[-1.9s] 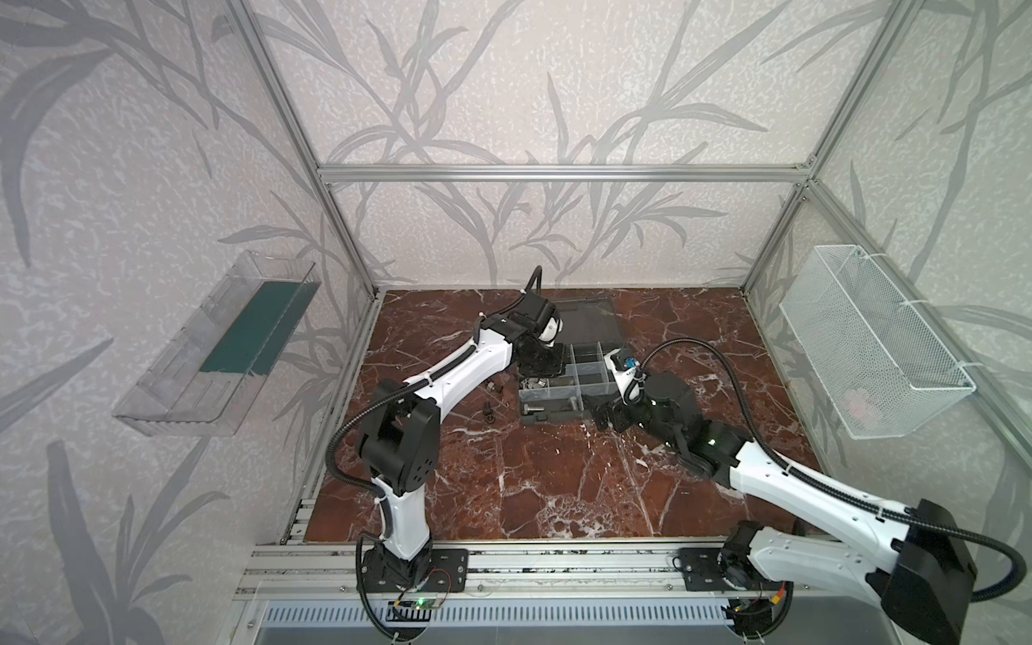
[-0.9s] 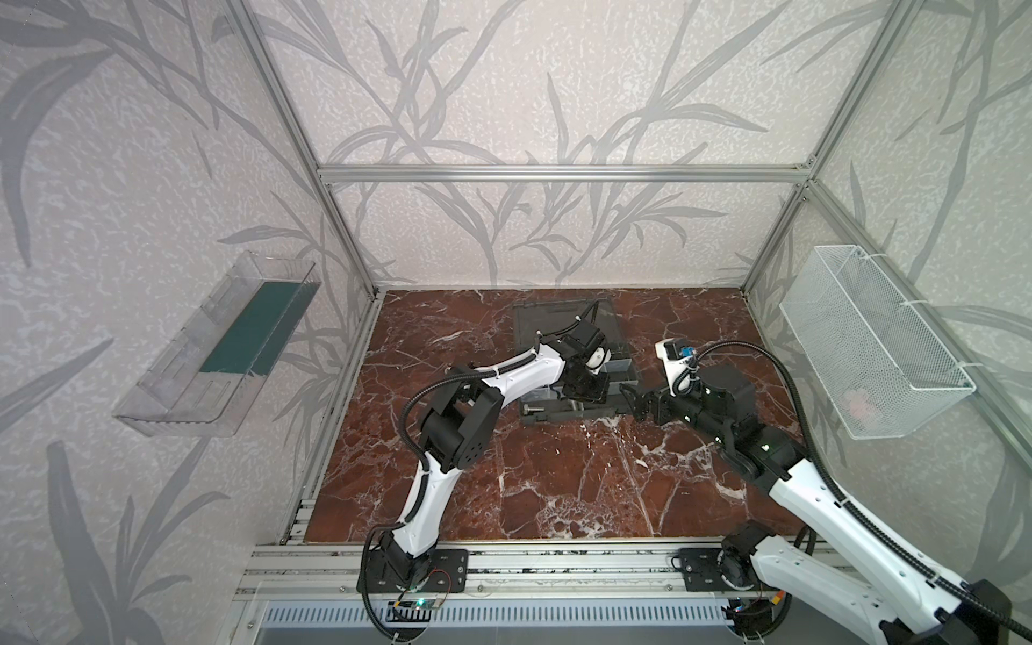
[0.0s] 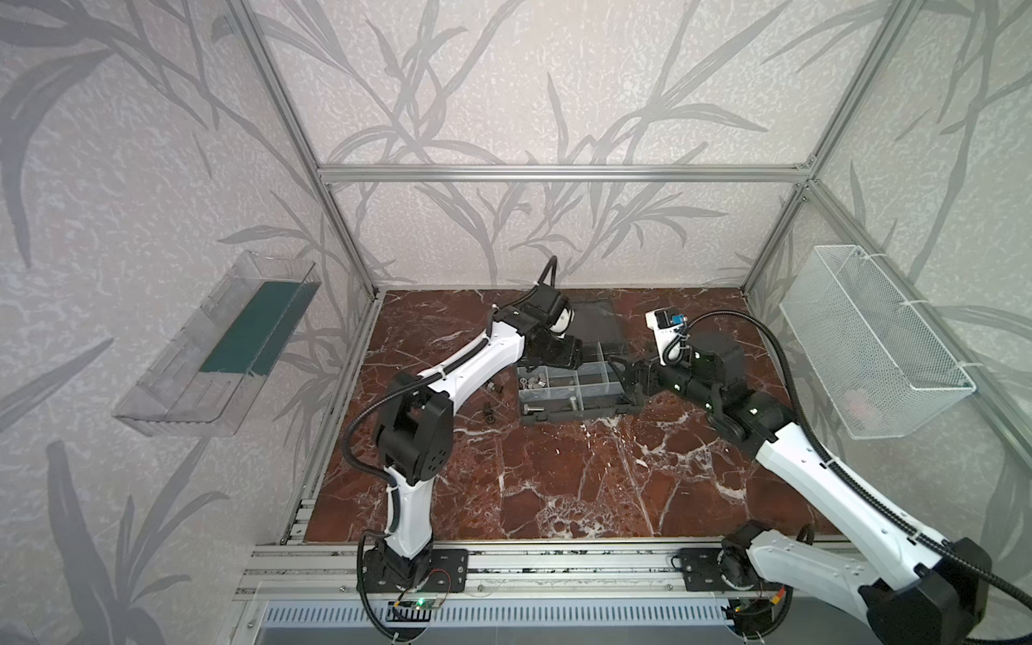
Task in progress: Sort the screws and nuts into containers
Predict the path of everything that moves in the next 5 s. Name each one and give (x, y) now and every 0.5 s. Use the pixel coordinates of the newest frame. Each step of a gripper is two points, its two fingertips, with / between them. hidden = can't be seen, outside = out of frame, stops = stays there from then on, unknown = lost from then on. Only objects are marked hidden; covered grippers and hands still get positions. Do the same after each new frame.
robot's left gripper: (558, 359)/(582, 362) (495, 351)/(533, 350) (452, 359)/(489, 352) (462, 360)/(491, 347) (472, 359)/(493, 349) (469, 370)/(491, 359) (470, 370)/(493, 360) (472, 372)/(489, 364) (471, 365)/(484, 359) stops
robot's right gripper: (609, 358)/(643, 344) (567, 377)/(599, 357) (537, 398)/(568, 373) (540, 410)/(570, 385) (547, 419)/(577, 393) (547, 417)/(577, 391) (544, 417)/(574, 392) (543, 419)/(572, 391) (544, 415)/(572, 389) (550, 405)/(578, 383) (547, 404)/(575, 383)

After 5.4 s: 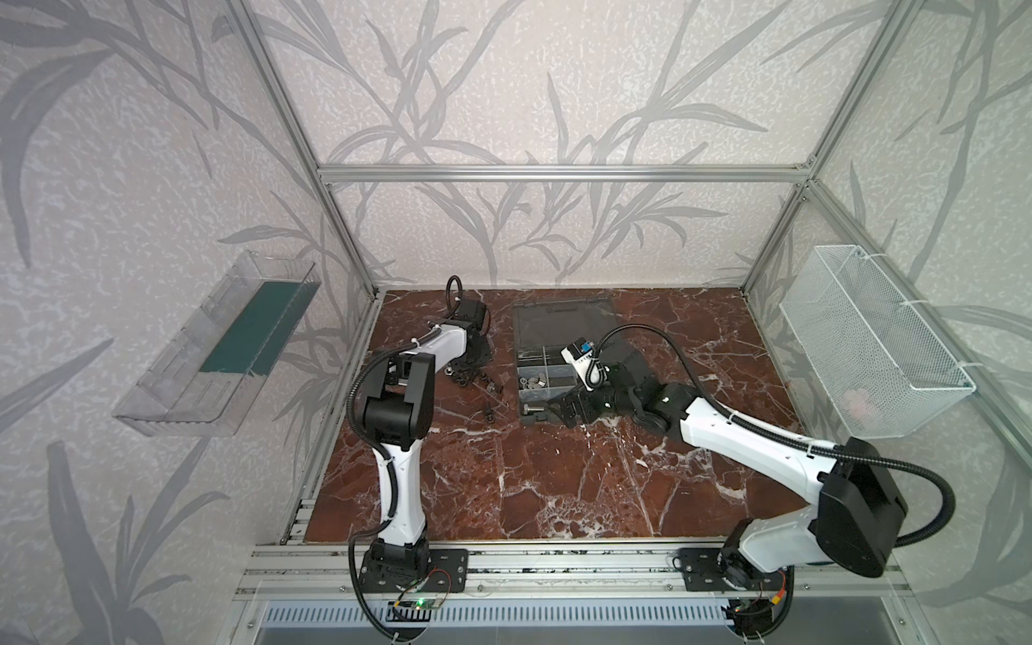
black screw: (476, 368) (480, 361) (484, 355) (538, 360) (583, 386) (593, 397) (593, 402) (593, 402) (593, 402) (593, 402) hidden
robot's left gripper: (473, 363)/(478, 361) (474, 362)/(476, 362) (486, 345)/(487, 345) (546, 353)/(547, 353) (592, 379)/(593, 379) (602, 389)/(603, 389) (596, 398)/(604, 398) (587, 388)/(603, 390) (538, 368)/(569, 367) (489, 376)/(525, 368) (475, 385)/(507, 375)
robot's right gripper: (547, 403)/(575, 382) (548, 402)/(576, 381) (555, 396)/(584, 376) (580, 391)/(611, 375) (609, 383)/(643, 373) (613, 387)/(647, 379) (613, 391)/(647, 383) (613, 391)/(646, 383) (607, 389)/(639, 381) (589, 380)/(618, 372) (562, 399)/(591, 386)

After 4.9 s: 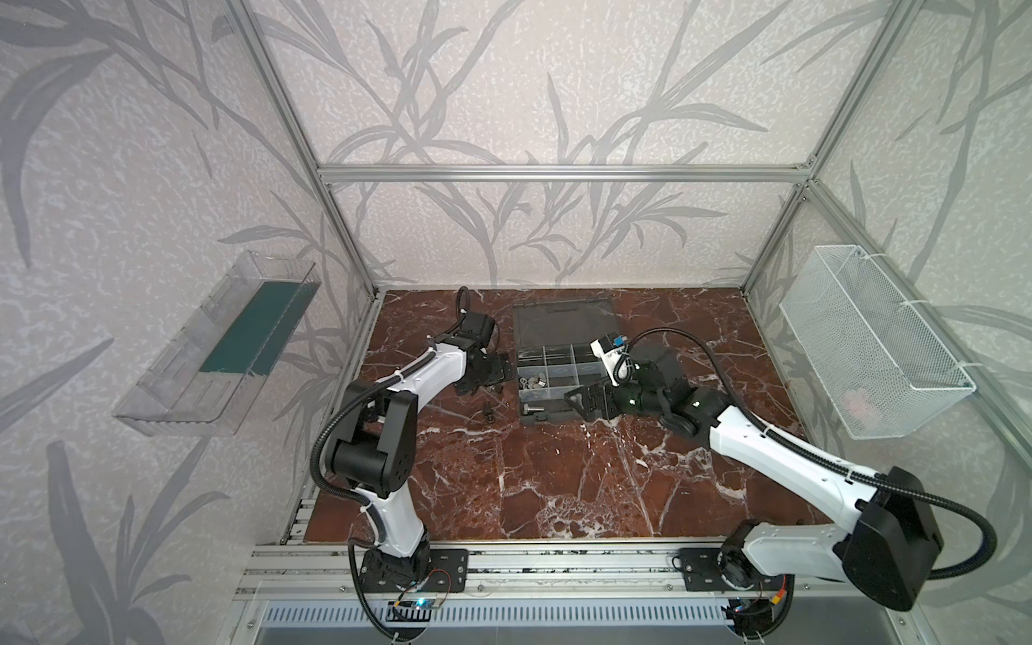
black screw: hidden (469, 379) (469, 379) (469, 379) (469, 379) (469, 379) (482, 376) (507, 372) (547, 379) (582, 390) (593, 401)
robot's left gripper: (474, 386)/(508, 375) (467, 379)/(491, 368) (467, 379)/(481, 373) (468, 378)/(475, 375) (468, 378)/(473, 376) (470, 374)/(472, 373) (480, 375)/(481, 375) (513, 363)/(515, 363) (556, 370)/(557, 370) (595, 387)/(596, 387) (600, 395)/(602, 395)
robot's right gripper: (565, 396)/(594, 384) (561, 399)/(589, 386) (559, 401)/(587, 387) (559, 402)/(588, 389) (560, 403)/(588, 391) (561, 403)/(589, 390) (564, 402)/(593, 388) (567, 403)/(596, 390) (585, 394)/(615, 384) (608, 390)/(639, 385) (613, 397)/(644, 393)

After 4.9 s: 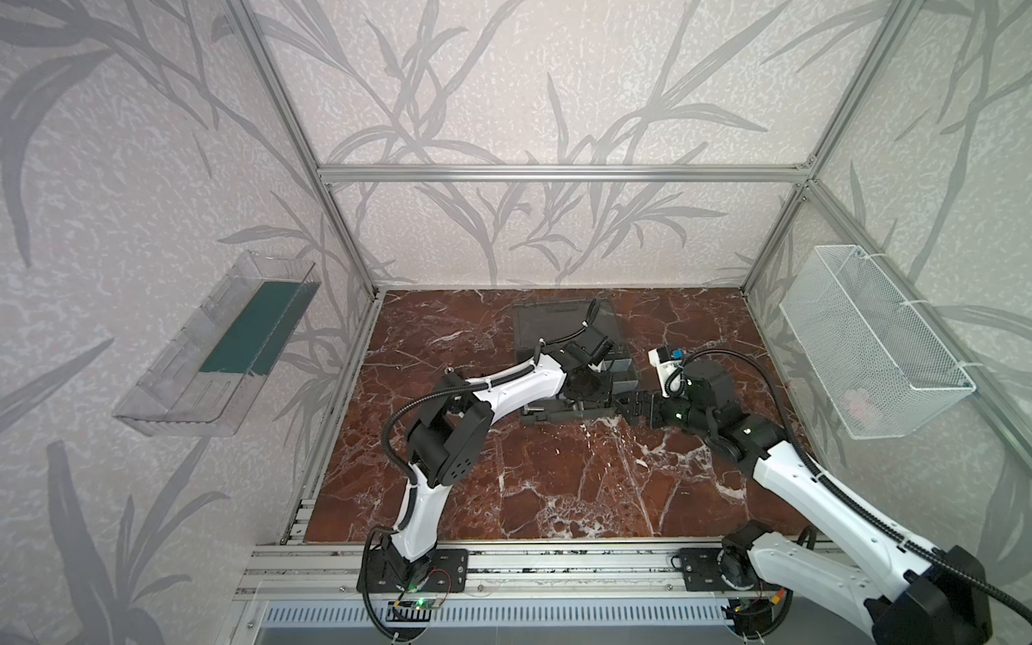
robot's left gripper: (601, 394)/(602, 394) (597, 396)/(605, 397) (582, 385)/(600, 386) (520, 360)/(549, 357) (452, 358)/(492, 351) (443, 378)/(477, 364) (456, 382)/(478, 363) (453, 379)/(471, 363) (451, 377)/(467, 366) stops
robot's right gripper: (613, 397)/(644, 393) (614, 397)/(644, 393) (614, 397)/(645, 393) (602, 394)/(632, 388) (563, 400)/(591, 386) (554, 405)/(582, 388) stops

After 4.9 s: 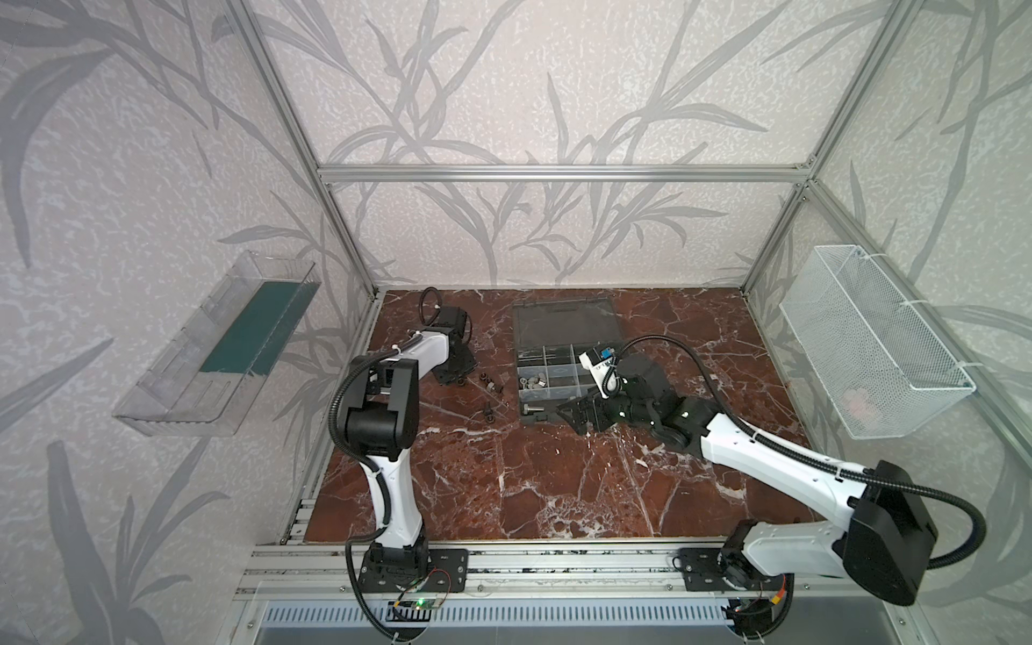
black screw: (461, 377) (472, 368) (529, 376) (576, 392) (587, 398) (589, 402) hidden hidden (589, 402) stops
robot's left gripper: (455, 377)/(465, 371) (471, 365)/(482, 360) (530, 371)/(542, 368) (577, 386)/(589, 384) (592, 390)/(605, 388) (587, 390)/(606, 387) (552, 362)/(589, 356) (490, 378)/(524, 365) (480, 405)/(506, 396) (481, 404)/(498, 399) (481, 404)/(493, 401)
robot's right gripper: (556, 410)/(585, 393) (559, 407)/(588, 390) (584, 401)/(615, 386) (608, 400)/(641, 389) (617, 399)/(650, 390) (619, 399)/(652, 389) (616, 401)/(648, 392) (591, 402)/(622, 388) (572, 419)/(602, 400) stops

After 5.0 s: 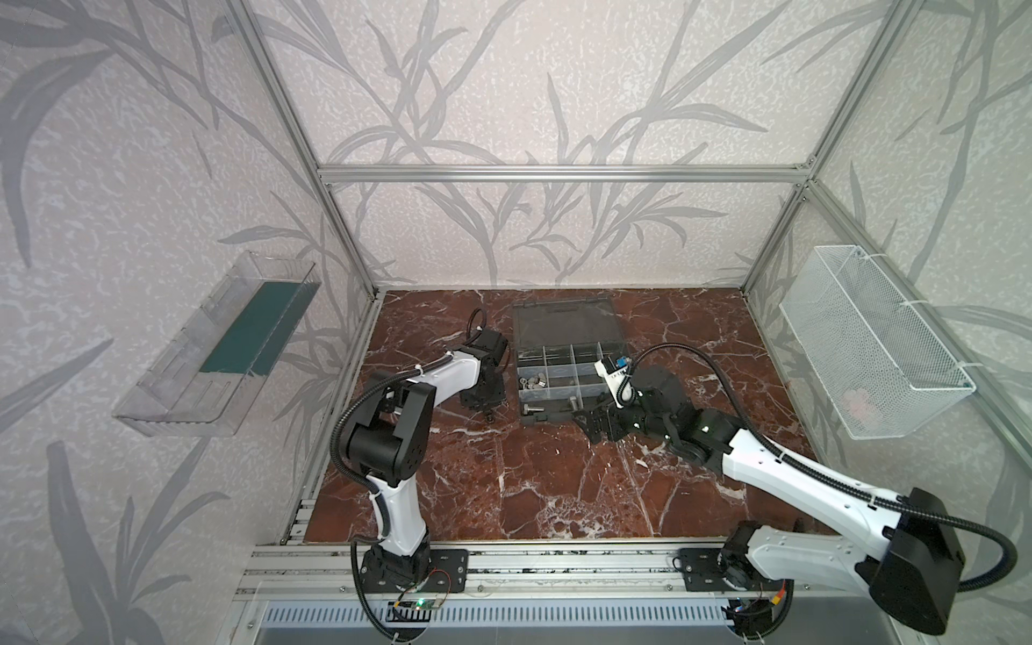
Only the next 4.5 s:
black screw: (489, 411) (489, 411) (489, 411) (489, 412) (493, 406) (521, 390) (567, 388) (589, 402) stops
robot's left gripper: (481, 404)/(493, 401) (487, 402)/(489, 401) (485, 403)/(489, 402) (487, 409)/(493, 409) (491, 409)/(493, 408) (520, 371)/(522, 371) (593, 382)/(594, 382) (586, 383)/(603, 386) (491, 366)/(519, 363) (480, 385)/(496, 381)
robot's right gripper: (572, 416)/(602, 398) (571, 416)/(602, 398) (571, 416)/(602, 398) (572, 416)/(603, 398) (573, 416)/(603, 398) (588, 403)/(619, 387) (625, 392)/(659, 383) (630, 397)/(664, 389) (614, 403)/(646, 392) (602, 411)/(633, 397)

